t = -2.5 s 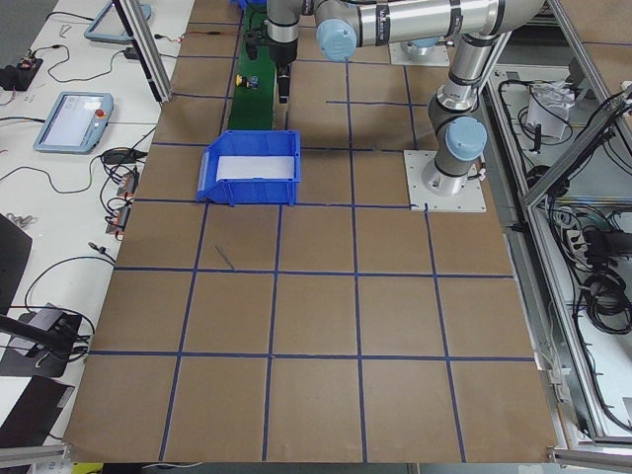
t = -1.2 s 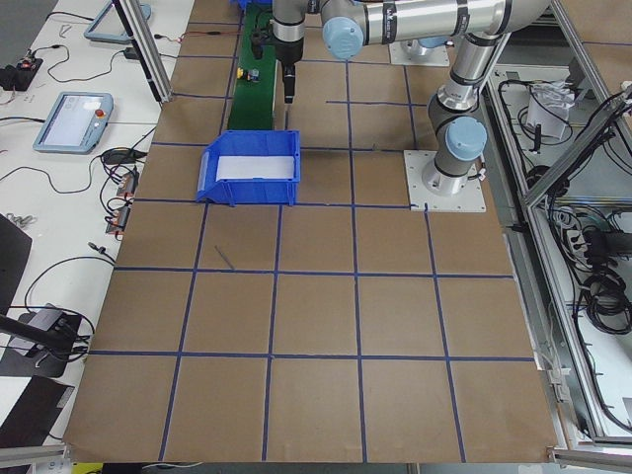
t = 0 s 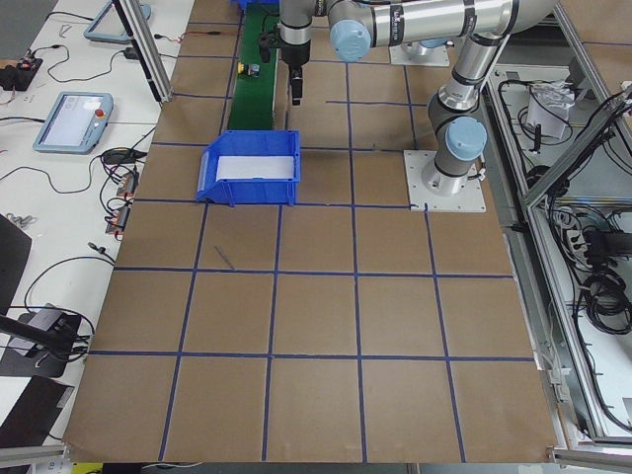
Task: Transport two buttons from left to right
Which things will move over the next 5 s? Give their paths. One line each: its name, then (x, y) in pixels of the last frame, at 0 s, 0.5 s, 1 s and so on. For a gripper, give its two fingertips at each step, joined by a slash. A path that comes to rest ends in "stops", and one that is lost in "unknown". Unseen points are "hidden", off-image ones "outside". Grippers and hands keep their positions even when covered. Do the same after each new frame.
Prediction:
yellow push button: (249, 69) (249, 67) (249, 65) (249, 63) (249, 61) (250, 59) (250, 57) (250, 55) (251, 53) stops
robot's right gripper: outside outside outside (276, 0)/outside (276, 3)/outside (274, 6)/outside (266, 14)/(267, 0) (262, 27)/(263, 13) (257, 35)/(258, 21) (253, 41)/(254, 27) (250, 48)/(250, 35)

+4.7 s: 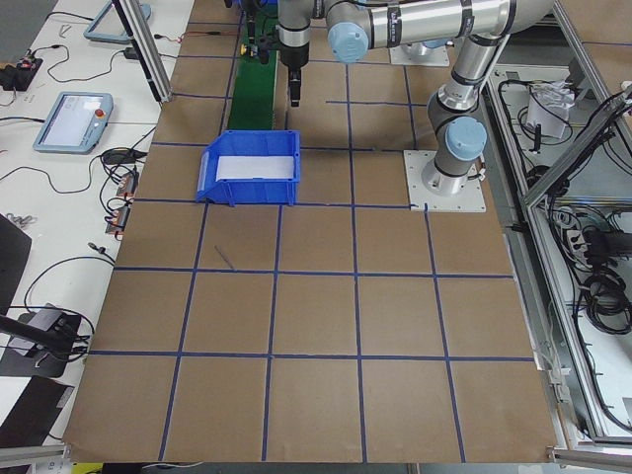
robot's right gripper: (252, 45)/(252, 31) (249, 49)/(250, 36) (249, 52)/(249, 40) (250, 51)/(250, 43) (252, 47)/(253, 41) (251, 30)/(251, 25) outside outside outside outside outside

